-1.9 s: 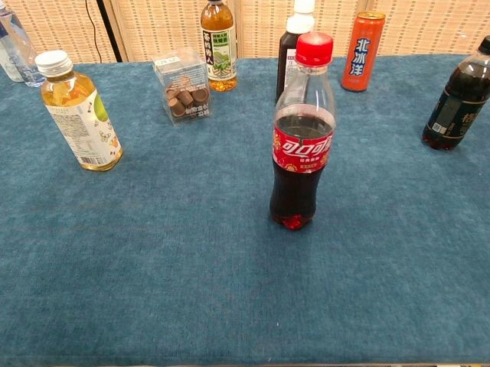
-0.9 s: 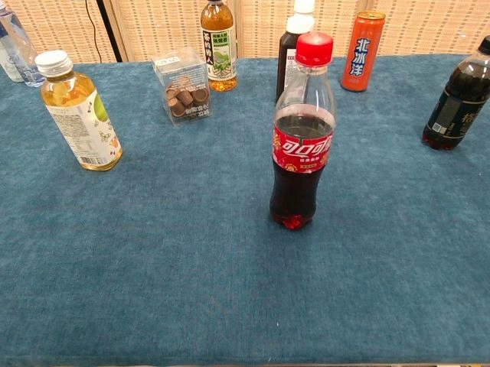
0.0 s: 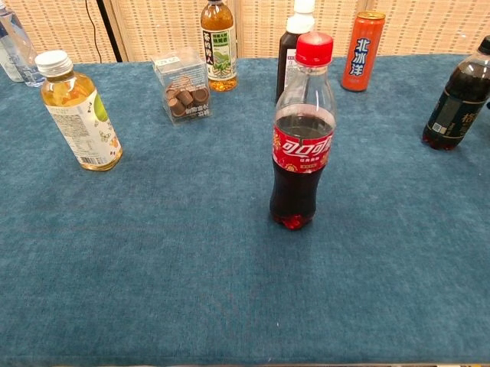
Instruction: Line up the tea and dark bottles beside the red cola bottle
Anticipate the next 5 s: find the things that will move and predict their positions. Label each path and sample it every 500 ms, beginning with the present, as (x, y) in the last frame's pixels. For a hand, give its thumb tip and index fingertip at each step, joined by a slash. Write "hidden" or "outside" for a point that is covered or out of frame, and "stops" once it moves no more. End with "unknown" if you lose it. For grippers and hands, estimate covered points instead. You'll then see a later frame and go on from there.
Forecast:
dark drink bottle with black cap: (460, 99) (460, 99) (463, 91) (464, 126) (426, 153) (392, 163) (377, 163) (362, 168) (358, 169) (360, 167) (364, 166)
right robot hand: outside (448, 119)/(452, 70) (443, 103)/(444, 81) (446, 143)/(434, 130) (407, 178)/(393, 160) (373, 193)/(360, 171) (356, 194)/(346, 170) (341, 201)/(331, 176) (342, 206)/(328, 159) (351, 208)/(326, 125) (369, 200)/(337, 107)

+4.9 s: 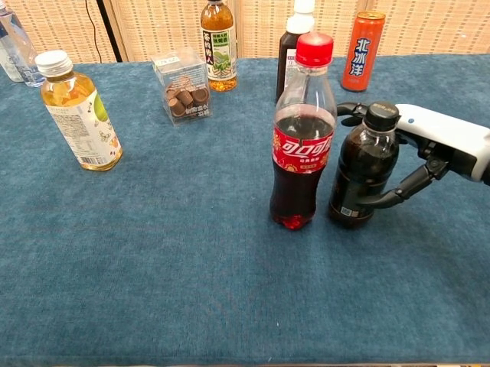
yellow tea bottle with white cap: (80, 114) (80, 114) (80, 114) (80, 114) (82, 113) (90, 103) (113, 101) (182, 147) (218, 162) (227, 161) (226, 157)
left robot hand: outside outside outside outside (70, 139)/(74, 76) (99, 120)/(94, 78) (121, 123)/(117, 74) (187, 174)/(190, 115) (223, 190)/(227, 128) (234, 189)/(237, 127) (230, 183)/(241, 109)
right robot hand: (358, 201)/(329, 112) (414, 193)/(370, 87) outside outside outside outside outside outside outside outside outside

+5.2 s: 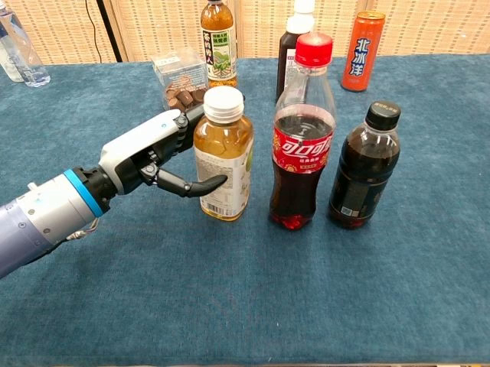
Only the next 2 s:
left robot hand: (227, 178)/(243, 98) (212, 176)/(228, 98) (181, 167)/(200, 88) (132, 161)/(160, 75) outside

